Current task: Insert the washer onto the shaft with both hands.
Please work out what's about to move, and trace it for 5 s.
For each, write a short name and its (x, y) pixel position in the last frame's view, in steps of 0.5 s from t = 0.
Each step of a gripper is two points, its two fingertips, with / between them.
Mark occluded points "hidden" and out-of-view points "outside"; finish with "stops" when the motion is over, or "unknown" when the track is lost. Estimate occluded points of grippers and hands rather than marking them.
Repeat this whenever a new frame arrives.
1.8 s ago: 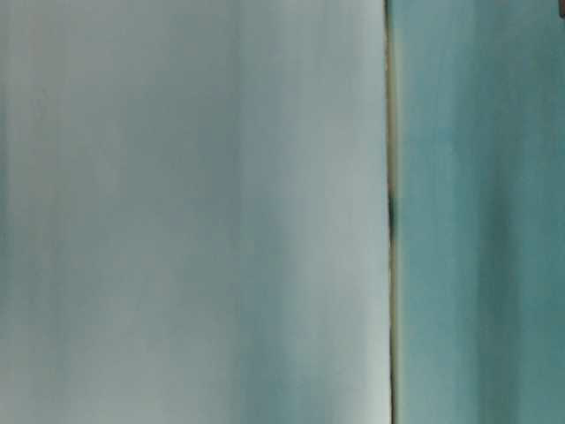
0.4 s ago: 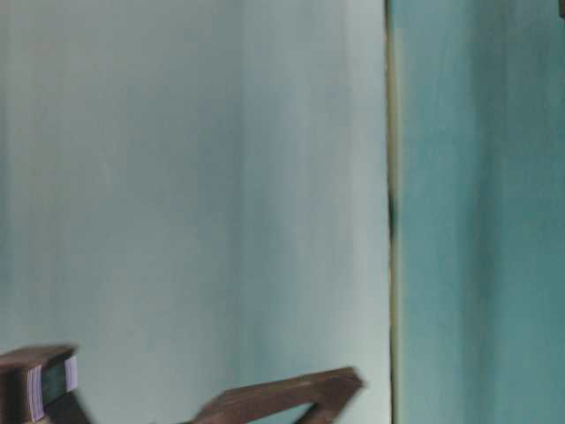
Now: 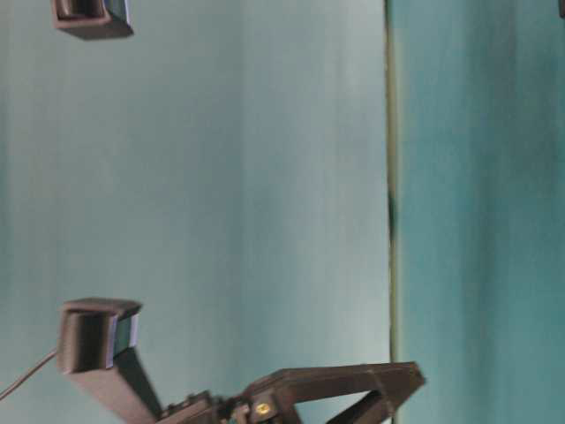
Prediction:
left gripper: (423, 379)/(415, 367) (465, 378)/(458, 367) (507, 374)/(500, 363) (525, 373)/(502, 359) (542, 372)/(504, 354) (557, 372)/(507, 351) (563, 374)/(515, 355) (563, 378)/(555, 358) (563, 369)/(563, 353) stops
right gripper: outside outside (457, 0)/(453, 0) (465, 3)/(461, 1) (473, 6)/(469, 2) (483, 11)/(479, 5) (502, 23)/(494, 17) (535, 32)/(526, 28) (543, 32)/(533, 27) (556, 22)/(549, 17) (560, 19)/(553, 15)

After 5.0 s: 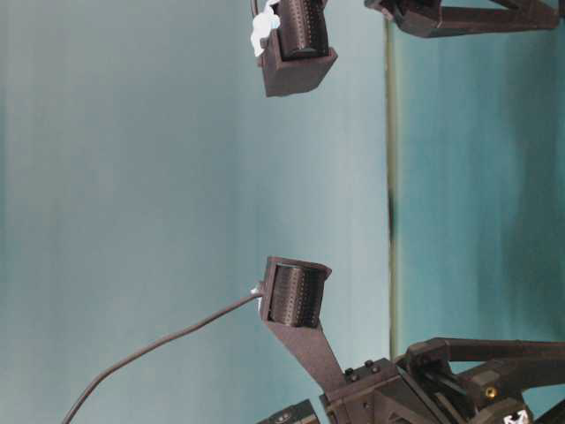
dark threaded metal shaft: (562, 7) hidden hidden hidden hidden (563, 38) (551, 28) (493, 48) (434, 68) (425, 78) (415, 119)
silver ring washer: hidden hidden hidden hidden hidden hidden (533, 343) (452, 339) (406, 317) (380, 285) (377, 260)
left gripper: (563, 369)/(563, 353) (563, 364)/(563, 353) (563, 360)/(563, 353) (563, 361)/(563, 353) (563, 361)/(563, 354) (563, 358)/(559, 348) (545, 354)/(529, 338) (465, 348)/(449, 334) (418, 321)/(401, 313) (387, 283)/(376, 282) (383, 255)/(374, 258)
right gripper: (560, 19)/(554, 15) (563, 14)/(559, 14) (563, 10)/(563, 12) (563, 9)/(562, 12) (563, 9)/(561, 11) (563, 6)/(558, 7) (553, 0)/(542, 1) (500, 10)/(486, 16) (453, 26)/(434, 33) (447, 39)/(426, 44) (439, 82)/(419, 85)

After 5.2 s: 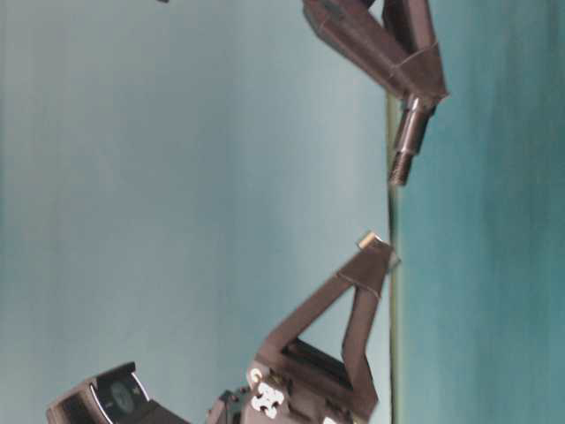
dark threaded metal shaft: (411, 137) (397, 146) (392, 155) (389, 162) (383, 168) (377, 174) (389, 169) (394, 169) (392, 181) (400, 179) (399, 178)
silver ring washer: (379, 252) (358, 237) (361, 227) (370, 217) (368, 212) (366, 207) (377, 189) (391, 177) (406, 168) (417, 164) (416, 163)
left gripper: (384, 246)/(376, 250) (361, 228)/(356, 235) (363, 217)/(359, 224) (372, 208)/(368, 216) (369, 202)/(366, 210) (365, 196)/(364, 204) (376, 178)/(375, 187) (392, 164)/(390, 174) (408, 152)/(404, 163) (420, 147)/(415, 158) (419, 146)/(413, 157)
right gripper: (435, 101)/(416, 102) (424, 111)/(402, 111) (418, 120)/(397, 120) (415, 129)/(395, 129) (407, 136)/(388, 135) (400, 143)/(380, 142) (421, 142)/(401, 140) (430, 144)/(410, 142) (427, 150)/(407, 147) (439, 148)/(418, 146) (439, 148)/(418, 146)

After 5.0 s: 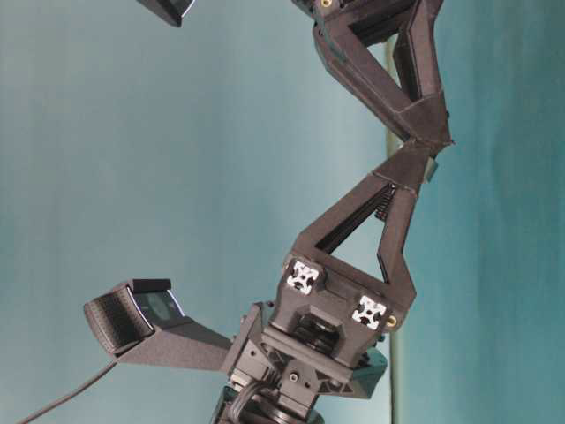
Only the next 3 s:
dark threaded metal shaft: (399, 178) (404, 181) (409, 184) (412, 180) (418, 175) (440, 166) (443, 164)
silver ring washer: (416, 163) (415, 166) (414, 168) (418, 163) (422, 158) (443, 148) (447, 146)
left gripper: (418, 146)/(413, 157) (400, 148)/(399, 157) (381, 149)/(385, 157) (373, 187)/(372, 192) (404, 274)/(383, 264) (405, 307)/(380, 291) (405, 311)/(380, 294)
right gripper: (439, 148)/(418, 146) (437, 149)/(416, 147) (436, 151)/(415, 148) (437, 146)/(417, 144) (443, 141)/(422, 140) (464, 128)/(442, 130) (469, 126)/(446, 127)

